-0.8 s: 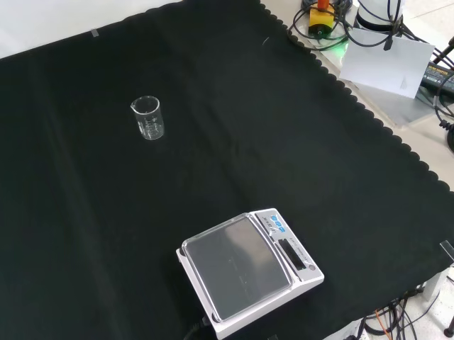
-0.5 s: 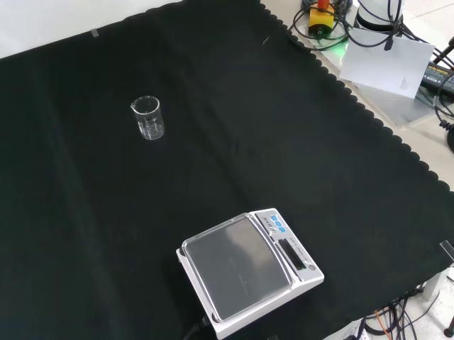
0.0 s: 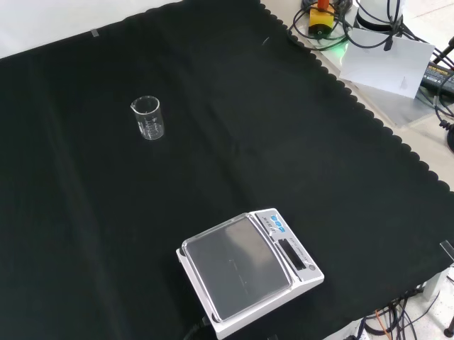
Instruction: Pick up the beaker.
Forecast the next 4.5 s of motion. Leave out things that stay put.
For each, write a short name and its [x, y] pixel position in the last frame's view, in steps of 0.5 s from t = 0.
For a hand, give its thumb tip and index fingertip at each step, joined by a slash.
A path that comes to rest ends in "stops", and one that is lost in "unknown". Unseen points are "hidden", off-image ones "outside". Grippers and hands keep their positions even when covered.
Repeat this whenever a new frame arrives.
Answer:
clear glass beaker: [148, 118] [148, 118] [148, 118] [148, 118] [148, 118] [148, 117] [145, 117] [146, 117] [145, 114] [143, 110]
white robot hand: outside outside outside [189, 55]/[122, 39] [170, 88]/[105, 78] [161, 115]/[97, 110] [164, 123]/[106, 121] [161, 125]/[118, 125] [160, 123]/[129, 121] [159, 119]/[128, 117]

